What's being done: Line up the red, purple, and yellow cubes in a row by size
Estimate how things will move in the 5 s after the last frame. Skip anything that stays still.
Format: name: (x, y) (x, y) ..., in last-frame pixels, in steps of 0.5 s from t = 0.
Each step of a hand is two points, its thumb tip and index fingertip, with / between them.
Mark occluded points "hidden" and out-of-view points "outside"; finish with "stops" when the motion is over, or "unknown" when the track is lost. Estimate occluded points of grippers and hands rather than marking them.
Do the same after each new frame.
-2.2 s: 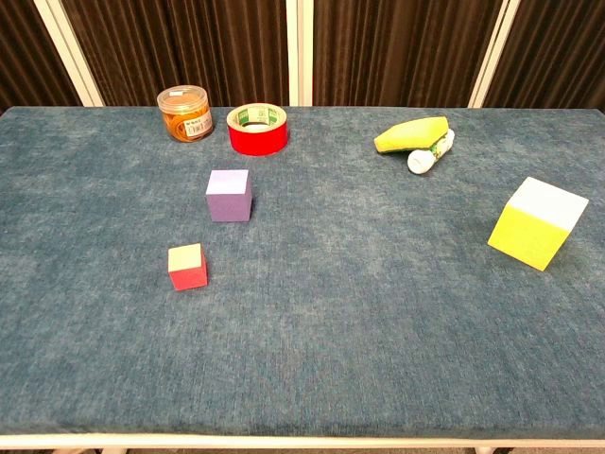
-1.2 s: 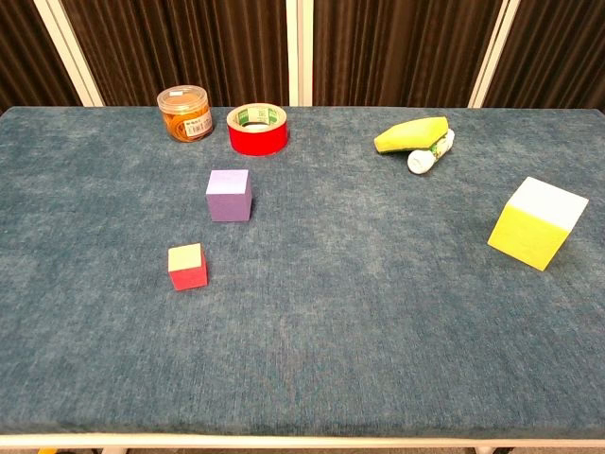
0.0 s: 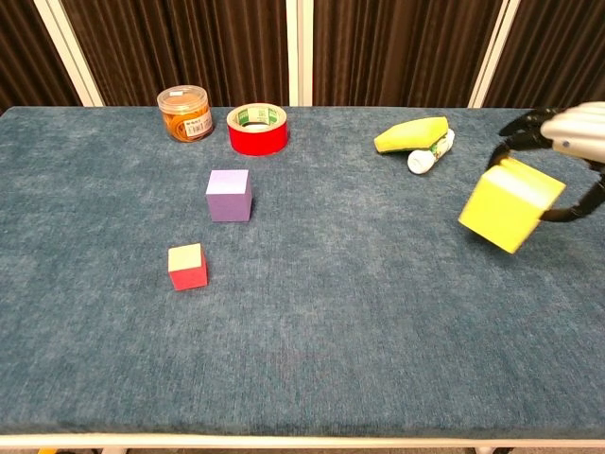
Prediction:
yellow cube: (510, 204) (426, 168) (342, 159) (315, 163) (309, 167) (316, 172) (328, 183) (330, 184) (336, 188) stops
right robot hand: (542, 217)/(489, 169) (449, 180)/(414, 128) (358, 169)/(345, 121) (324, 172)/(318, 128) (317, 175)/(315, 132) (326, 180)/(321, 135) (347, 194)/(335, 143) (353, 201)/(339, 148) (360, 209)/(349, 154) (390, 178)/(373, 123) outside

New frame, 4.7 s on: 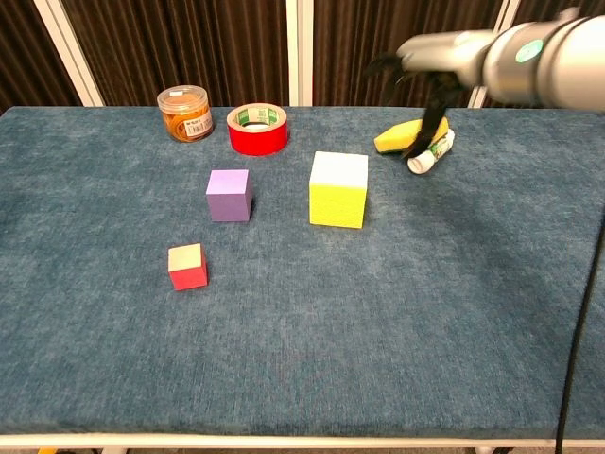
purple cube: (230, 195) (230, 195) (230, 195) (230, 195) (229, 196) (253, 188) (279, 187) (291, 192) (293, 191) (297, 193) (299, 195)
left robot hand: outside (82, 159)/(119, 101) (159, 184)/(192, 130) (210, 208)/(233, 162) (223, 212)/(233, 172) (249, 202)/(258, 163) (275, 201)/(285, 161) (288, 207)/(297, 167) (290, 205)/(298, 166) (295, 207)/(307, 164) (286, 200)/(308, 143)

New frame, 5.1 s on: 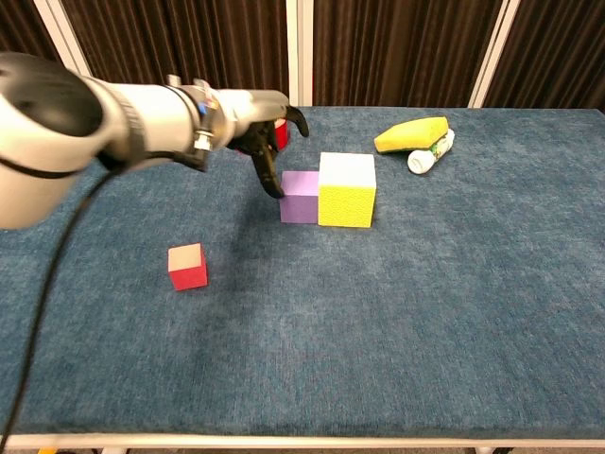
red cube: (187, 267) (187, 267) (187, 267) (187, 267) (192, 247) (219, 208) (248, 192) (262, 195) (266, 198) stops
left robot hand: (282, 196)/(305, 135) (177, 234)/(215, 178) (189, 282)/(216, 235) (187, 282)/(204, 243) (190, 261)/(203, 228) (217, 220)/(230, 190) (246, 203)/(259, 176) (260, 204)/(273, 179) (264, 207)/(277, 181) stops

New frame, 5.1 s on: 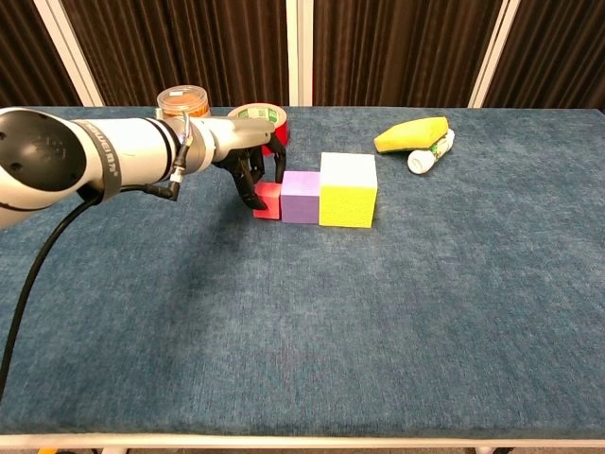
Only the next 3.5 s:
yellow cube: (348, 189) (348, 189) (348, 189) (349, 189) (360, 188) stops
purple cube: (301, 197) (301, 197) (301, 197) (301, 197) (313, 195) stops
red cube: (268, 201) (268, 202) (267, 202) (267, 202) (281, 201) stops
left robot hand: (265, 207)/(279, 183) (265, 212)/(290, 169) (256, 210)/(286, 155) (249, 209)/(280, 151) (267, 210)/(297, 149) (211, 191)/(242, 114) (25, 129)/(40, 25) outside

